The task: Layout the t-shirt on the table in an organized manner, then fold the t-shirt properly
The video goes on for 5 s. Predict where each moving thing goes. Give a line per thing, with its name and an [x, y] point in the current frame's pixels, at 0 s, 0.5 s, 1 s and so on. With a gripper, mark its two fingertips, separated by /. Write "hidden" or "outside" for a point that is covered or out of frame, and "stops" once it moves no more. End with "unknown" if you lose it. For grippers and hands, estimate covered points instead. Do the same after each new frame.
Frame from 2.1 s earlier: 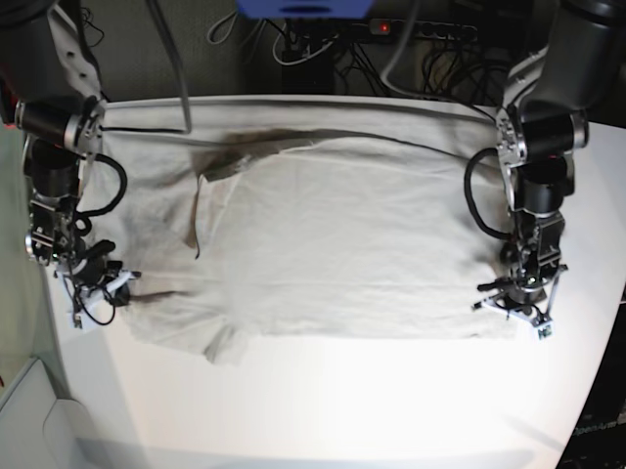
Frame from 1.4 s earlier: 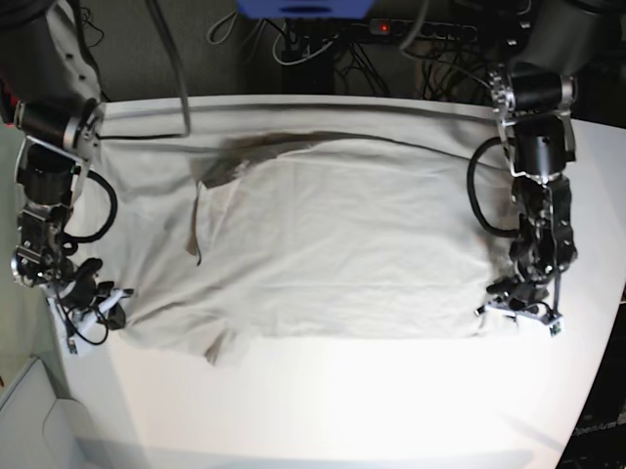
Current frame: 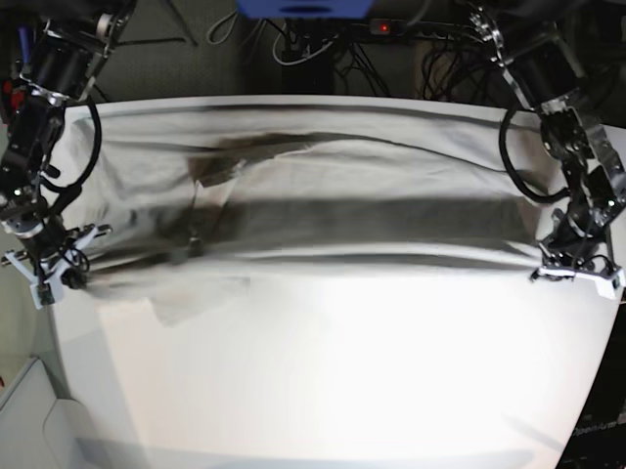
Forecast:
light grey t-shirt: [301, 193] [301, 186] [301, 179] [301, 175] [301, 172] [301, 169] [301, 166] [301, 166] [303, 165] [307, 162] [310, 159]
robot's left gripper: [552, 276]/[551, 277] [553, 249]/[552, 250] [545, 225]/[544, 226] [539, 201]/[538, 202] [538, 194]/[537, 195] [537, 189]/[535, 190] [549, 176]/[523, 195] [549, 175]/[521, 196] stops
robot's right gripper: [83, 284]/[81, 285] [89, 229]/[87, 229] [100, 202]/[98, 202] [103, 183]/[101, 184] [101, 184]/[99, 185] [99, 166]/[74, 177] [116, 252]/[90, 264] [173, 264]/[149, 273] [172, 265]/[171, 266] [143, 268]/[142, 269] [140, 166]/[139, 167]

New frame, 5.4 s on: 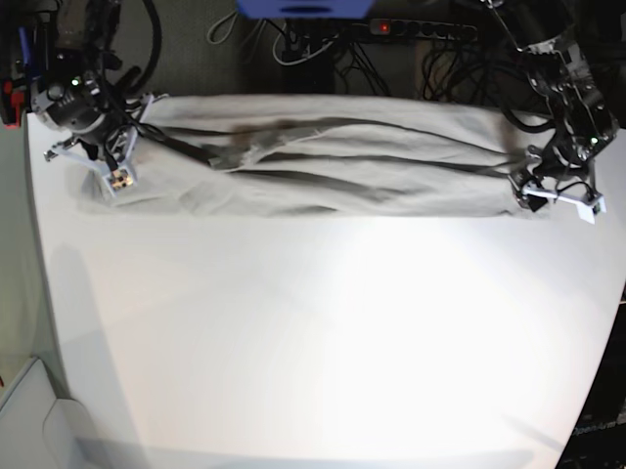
light grey t-shirt: [313, 157] [313, 157] [313, 157] [316, 155] [318, 159] [323, 161] [325, 161] [327, 164] [321, 167] [315, 169] [298, 171]
robot's left gripper: [546, 179]/[518, 199] [546, 178]/[518, 199] [549, 175]/[513, 202] [556, 171]/[516, 199] [563, 182]/[521, 209] [583, 172]/[538, 195] [600, 150]/[553, 167] [578, 159]/[529, 169] [540, 176]/[535, 177] [535, 171]/[531, 171] [432, 220]/[427, 220]
robot's right gripper: [129, 148]/[128, 148] [136, 129]/[132, 131] [150, 131]/[114, 149] [152, 135]/[116, 152] [176, 147]/[142, 161] [177, 153]/[144, 167] [177, 156]/[144, 170] stops

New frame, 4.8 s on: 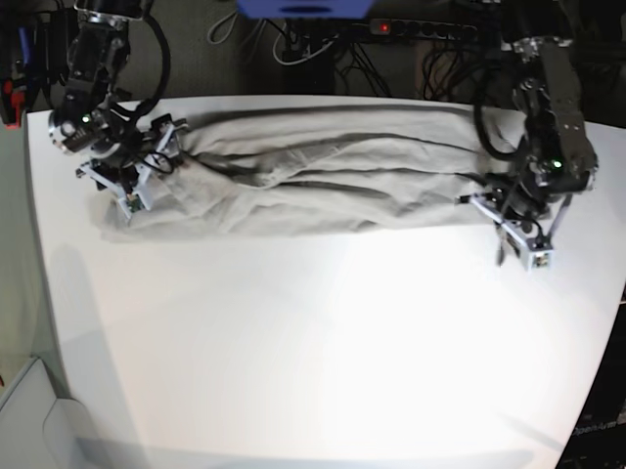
light grey t-shirt: [311, 171] [287, 173] [273, 174] [271, 174] [271, 174] [271, 174] [271, 174] [270, 178] [270, 179] [265, 177] [259, 180]
robot's left gripper: [499, 215]/[494, 216] [372, 196]/[366, 195] [316, 194]/[312, 195] [308, 200]/[303, 201] [307, 202]/[302, 204] [315, 197]/[275, 209] [272, 220]/[228, 226] [323, 209]/[322, 209] [308, 159]/[308, 159] [277, 204]/[277, 204] [393, 184]/[393, 184]
robot's right gripper: [178, 157]/[144, 170] [179, 160]/[146, 174] [179, 160]/[146, 174] [180, 158]/[146, 172] [180, 158]/[146, 172] [180, 158]/[146, 172] [180, 159]/[146, 173] [181, 161]/[147, 175] [181, 167]/[148, 180] [181, 167]/[148, 180] [152, 171]/[118, 187]

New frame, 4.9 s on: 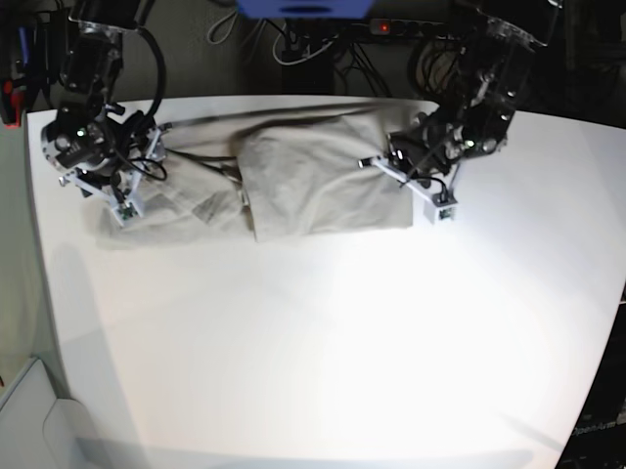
light grey t-shirt: [260, 176] [254, 198] [255, 199] [256, 200] [258, 201] [263, 201] [267, 201] [277, 204] [310, 208] [334, 209] [348, 211]
robot's left gripper: [392, 171]/[392, 171] [392, 216]/[392, 216] [392, 216]/[392, 216] [392, 215]/[392, 215] [390, 215]/[390, 215] [388, 216]/[388, 216] [424, 253]/[423, 253] [439, 224]/[439, 225] [430, 220]/[430, 220] [435, 214]/[435, 214] [477, 207]/[477, 207]
robot's right gripper: [156, 163]/[122, 178] [105, 186]/[66, 193] [136, 181]/[98, 183] [146, 186]/[110, 186] [149, 193]/[114, 192] [167, 198]/[163, 198] [150, 193]/[146, 193] [169, 212]/[165, 213] [245, 241]/[241, 243] [344, 234]/[340, 237] [385, 242]/[382, 246]

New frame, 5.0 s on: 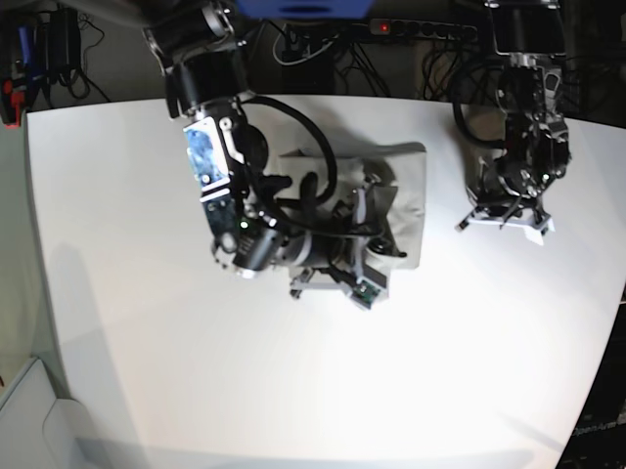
light grey t-shirt: [348, 211] [362, 206] [369, 200] [368, 195] [368, 195] [368, 195] [368, 195] [358, 205] [348, 214] [339, 223] [326, 221]
robot's left gripper: [477, 207]/[477, 207] [530, 196]/[530, 196] [570, 159]/[570, 159] [556, 165]/[556, 165] [559, 179]/[559, 179] [553, 179]/[553, 179] [554, 185]/[554, 185] [555, 189]/[555, 189] [546, 203]/[546, 203] [482, 253]/[482, 253] [488, 246]/[488, 246]
robot's right gripper: [385, 242]/[382, 246] [417, 210]/[402, 237] [394, 221]/[369, 261] [385, 227]/[361, 259] [369, 248]/[346, 279] [362, 261]/[339, 288] [353, 266]/[344, 276] [332, 258]/[331, 260] [291, 291]/[290, 292] [257, 280]/[256, 281] [292, 240]/[291, 241]

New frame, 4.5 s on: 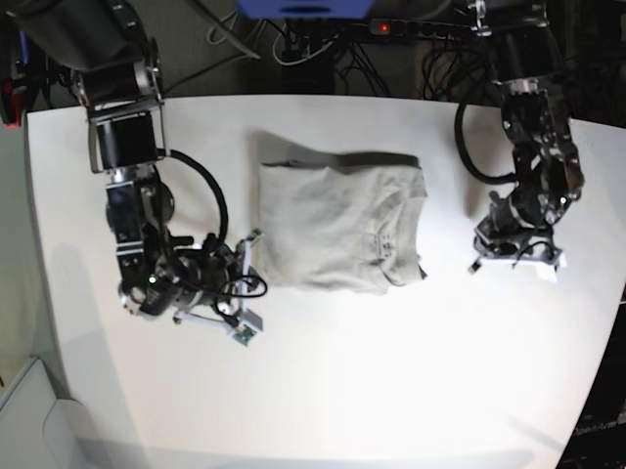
light grey t-shirt: [339, 223] [326, 221] [312, 220] [307, 219] [307, 219] [307, 219] [307, 219] [307, 219] [307, 222] [305, 228] [306, 233]
robot's left gripper: [482, 253]/[482, 253] [488, 246]/[488, 246] [469, 253]/[469, 253] [423, 247]/[420, 248] [439, 235]/[406, 259] [423, 251]/[388, 274] [416, 267]/[382, 290] [400, 265]/[362, 284] [391, 238]/[350, 248] [367, 261]/[341, 264] [354, 261]/[348, 261]
robot's right gripper: [257, 280]/[256, 281] [292, 240]/[291, 241] [248, 229]/[247, 230] [249, 230]/[248, 231] [249, 230]/[248, 231] [249, 230]/[248, 231] [249, 230]/[248, 231] [249, 231]/[248, 232] [249, 232]/[248, 233] [249, 231]/[247, 232] [234, 262]/[233, 263]

